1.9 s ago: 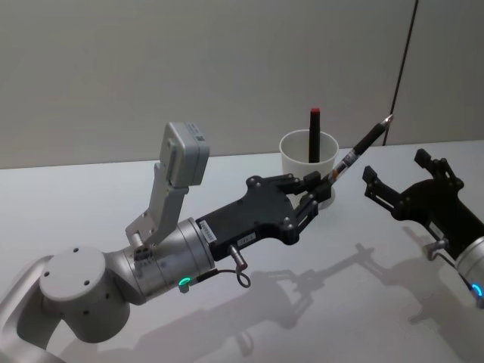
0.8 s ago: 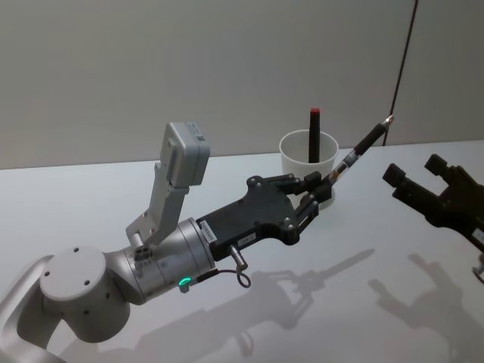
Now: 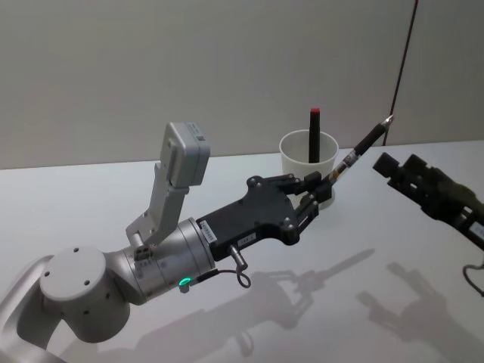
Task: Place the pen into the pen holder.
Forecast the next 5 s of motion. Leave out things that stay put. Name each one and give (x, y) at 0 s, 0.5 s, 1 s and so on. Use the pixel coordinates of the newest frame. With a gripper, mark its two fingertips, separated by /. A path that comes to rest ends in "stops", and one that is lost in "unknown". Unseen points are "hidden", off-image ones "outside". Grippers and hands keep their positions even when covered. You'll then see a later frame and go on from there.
robot's right gripper: (380, 159)/(409, 159) (365, 158)/(393, 161) (352, 154)/(381, 159) (351, 141)/(381, 148) (340, 134)/(371, 141) (333, 132)/(364, 139) (335, 131)/(365, 139) (342, 128)/(370, 136) (350, 128)/(366, 133) (359, 132)/(363, 133) (359, 132)/(364, 133)

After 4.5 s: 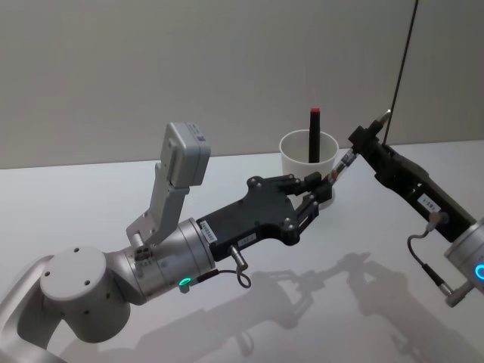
black pen with silver tip: (346, 162) (347, 162) (348, 162) (350, 162) (361, 156) (383, 141) (392, 121) (378, 108) (355, 99) (334, 100) (315, 113)
robot's left gripper: (321, 181)/(328, 189) (320, 180)/(329, 189) (315, 171)/(340, 198) (308, 165)/(346, 205) stops
robot's right gripper: (359, 132)/(363, 133) (359, 132)/(364, 133) (359, 132)/(363, 133) (359, 132)/(363, 133) (367, 127)/(371, 129) (399, 111)/(404, 112) (406, 90)/(412, 90) (385, 81)/(391, 79) (356, 74)/(363, 72) (333, 75)/(340, 72) (312, 90)/(318, 87)

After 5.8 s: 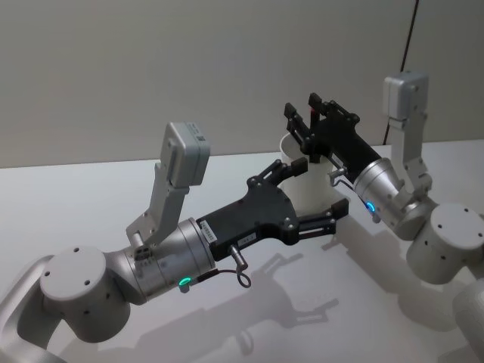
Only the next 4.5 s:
robot's left gripper: (308, 165)/(346, 205) (308, 165)/(346, 205) (308, 165)/(346, 205) (308, 165)/(346, 205) (307, 165)/(345, 205) (282, 156)/(324, 191) (252, 145)/(297, 175) (220, 134)/(267, 160) (201, 127)/(250, 152) (201, 127)/(249, 152)
robot's right gripper: (289, 106)/(310, 97) (278, 112)/(318, 95) (285, 108)/(329, 91) (307, 109)/(353, 92) (321, 114)/(368, 98) (345, 140)/(394, 124) (370, 165)/(421, 149) stops

